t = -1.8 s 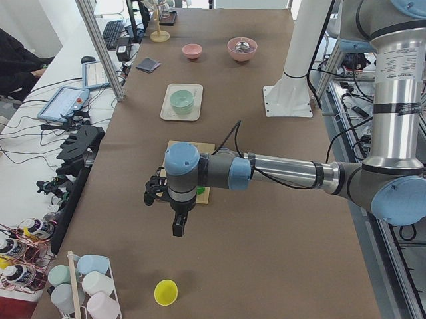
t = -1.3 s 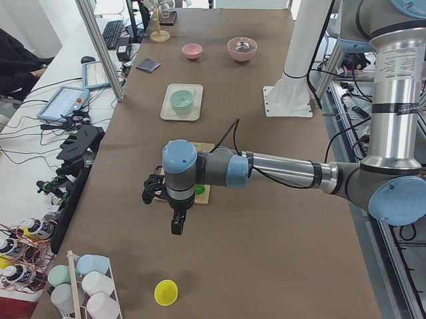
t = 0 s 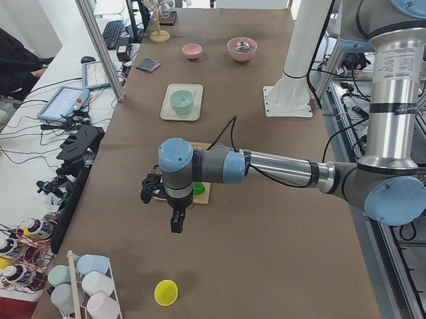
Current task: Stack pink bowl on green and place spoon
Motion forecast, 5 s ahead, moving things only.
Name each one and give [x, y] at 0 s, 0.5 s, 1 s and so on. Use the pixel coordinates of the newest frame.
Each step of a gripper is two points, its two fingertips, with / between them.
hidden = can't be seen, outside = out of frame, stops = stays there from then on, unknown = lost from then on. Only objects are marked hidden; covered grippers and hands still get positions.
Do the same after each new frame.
robot's left gripper: [179, 229]/[185, 205] [179, 228]/[184, 204] [176, 227]/[183, 203] [177, 228]/[183, 204] [177, 226]/[183, 203] [169, 218]/[177, 195] [165, 213]/[174, 191] [163, 213]/[172, 190] [161, 219]/[170, 196] stops
robot's right gripper: [213, 7]/[215, 1] [214, 7]/[215, 1] [213, 7]/[215, 1] [213, 7]/[215, 1] [213, 7]/[215, 1] [211, 7]/[213, 1] [208, 7]/[209, 2] [206, 8]/[208, 2] [196, 13]/[198, 8] [189, 32]/[191, 27] [192, 42]/[193, 37]

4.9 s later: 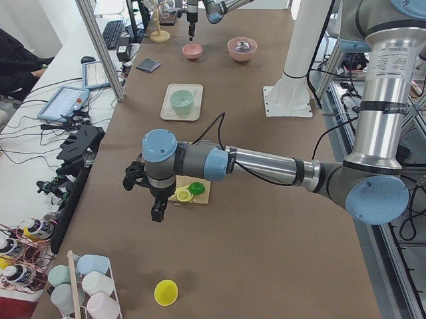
small pink bowl: [192, 51] [192, 51] [192, 50] [191, 49] [186, 45] [178, 39] [177, 42] [177, 46] [177, 49] [177, 51] [176, 53]
robot's left gripper: [160, 218]/[168, 195] [161, 219]/[169, 196] [162, 220]/[169, 197] [162, 212]/[168, 189] [160, 175]/[165, 155] [170, 164]/[175, 149] [178, 165]/[183, 151] [178, 167]/[183, 157] [180, 166]/[184, 157] [184, 165]/[186, 158] [187, 157]/[188, 154]
robot's right gripper: [191, 41]/[193, 37] [194, 46]/[195, 42] [195, 47]/[196, 45] [195, 47]/[195, 46] [189, 39]/[189, 39] [182, 35]/[182, 35] [180, 39]/[180, 39] [181, 43]/[181, 43] [182, 46]/[182, 46] [183, 48]/[183, 48] [181, 51]/[181, 50]

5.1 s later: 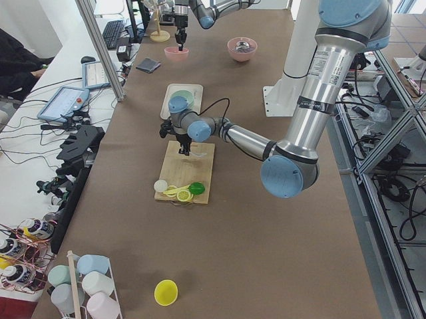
small pink bowl: [176, 54] [176, 66] [177, 73] [179, 81] [181, 88] [181, 92] [182, 94] stops
white spoon: [194, 154] [190, 135] [188, 132] [187, 131] [187, 131] [186, 131] [186, 131] [186, 131] [186, 131] [186, 132] [182, 121]
robot's left gripper: [187, 154]/[188, 152] [184, 136]/[184, 133] [181, 131]/[182, 129] [180, 132]/[181, 130] [180, 133]/[181, 130] [180, 133]/[181, 131] [180, 133]/[181, 131] [180, 133]/[181, 131] [180, 133]/[181, 131] [180, 134]/[181, 131] [177, 128]/[178, 126]
robot's right gripper: [181, 51]/[181, 51] [180, 63]/[180, 63] [177, 76]/[178, 76] [182, 82]/[182, 82] [185, 85]/[185, 85] [186, 87]/[186, 87] [187, 88]/[187, 88] [187, 89]/[187, 89] [187, 90]/[187, 89] [185, 90]/[186, 90] [181, 88]/[186, 85]

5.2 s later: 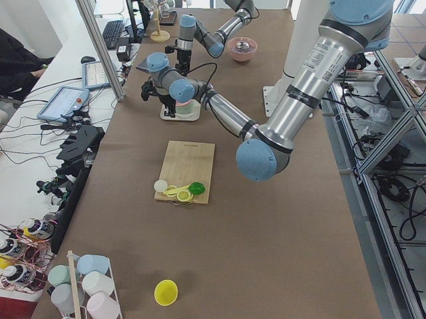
white spoon: [180, 115] hidden hidden hidden [175, 99] hidden hidden hidden [175, 99] stops
robot's left gripper: [174, 117]/[174, 115] [170, 95]/[171, 92] [174, 91]/[174, 89] [174, 89]/[175, 85] [171, 93]/[175, 80] [155, 112]/[159, 97] [142, 154]/[150, 137] [160, 227]/[170, 204] [167, 246]/[177, 222] [165, 237]/[173, 213] [167, 228]/[174, 205]
robot's right gripper: [178, 83]/[184, 80] [177, 64]/[181, 62] [177, 56]/[180, 54] [177, 57]/[180, 54] [174, 52]/[178, 49] [175, 34]/[179, 32] [192, 15]/[192, 8] [203, 6]/outside [203, 7]/[205, 1] [203, 8]/[204, 3] [202, 9]/[204, 4]

